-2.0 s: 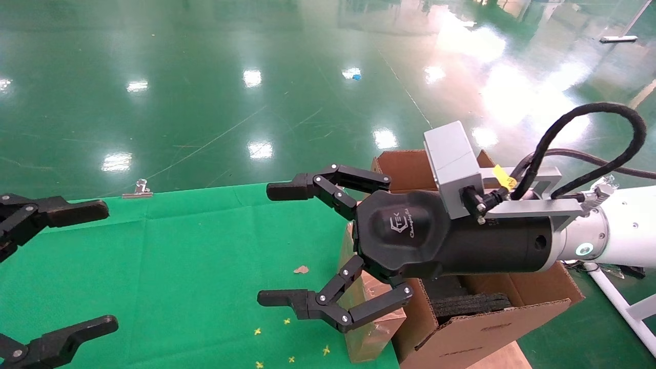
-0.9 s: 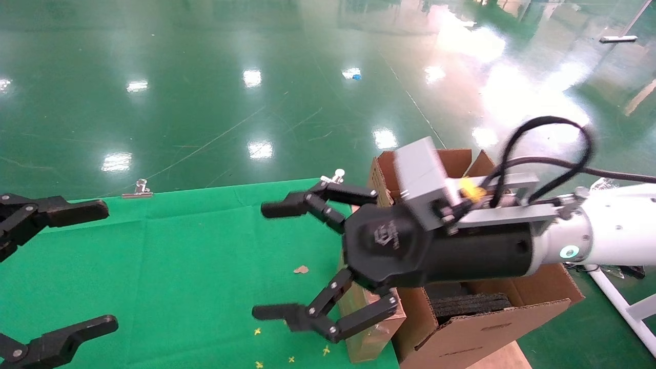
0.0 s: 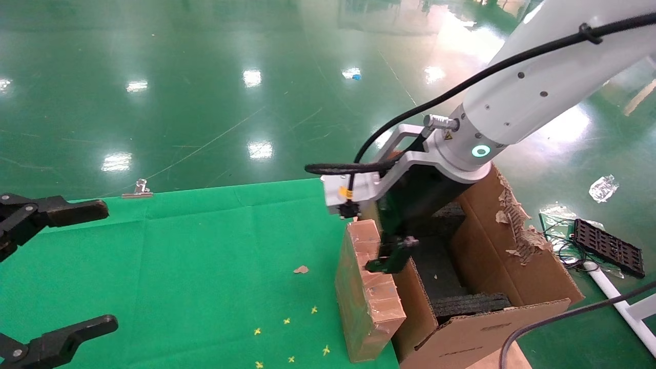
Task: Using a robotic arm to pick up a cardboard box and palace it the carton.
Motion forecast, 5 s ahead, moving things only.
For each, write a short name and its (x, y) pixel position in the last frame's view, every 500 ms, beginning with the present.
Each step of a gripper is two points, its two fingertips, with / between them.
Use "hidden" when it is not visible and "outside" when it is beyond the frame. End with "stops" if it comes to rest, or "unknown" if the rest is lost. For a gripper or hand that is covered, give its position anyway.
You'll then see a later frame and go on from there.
small brown cardboard box: (370, 290) (370, 290) (370, 290) (370, 290) (370, 290) (372, 290) (370, 267) (375, 168) (479, 164) (504, 213) (498, 238)
robot's left gripper: outside/(23, 259) outside/(23, 259) outside/(23, 259) outside/(23, 259) outside/(23, 259) outside/(28, 262) (47, 345)/(43, 273) (56, 318)/(54, 291) (57, 307)/(57, 301) (57, 311)/(56, 297) (52, 333)/(49, 280)
robot's right gripper: (357, 284)/(347, 235) (385, 294)/(373, 246) (376, 288)/(385, 245) (359, 281)/(389, 257) (357, 294)/(388, 272) (361, 302)/(387, 283) (365, 292)/(379, 281) (387, 163)/(393, 158) (481, 156)/(488, 153) (506, 215)/(513, 213) (504, 243)/(511, 241)

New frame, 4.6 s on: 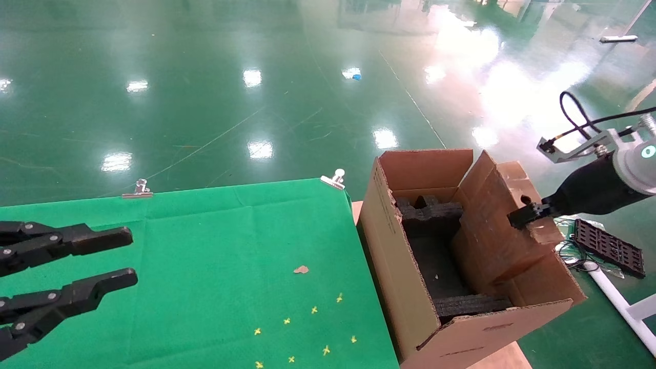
small brown cardboard box: (505, 225) (496, 241) (486, 257) (481, 257) (484, 257) (472, 262) (464, 264) stops
robot's left gripper: (57, 315)/(55, 294) (50, 339)/(46, 277) (33, 367)/(29, 263) outside/(23, 259) stops
robot's right gripper: (508, 222)/(515, 220) (501, 248)/(508, 247) (486, 269)/(492, 268) (482, 270)/(488, 269) (481, 269)/(493, 266) (476, 253)/(499, 247) (473, 174)/(503, 163) (454, 126)/(482, 109) (379, 152)/(401, 131) (323, 182)/(340, 152) (286, 226)/(298, 176)

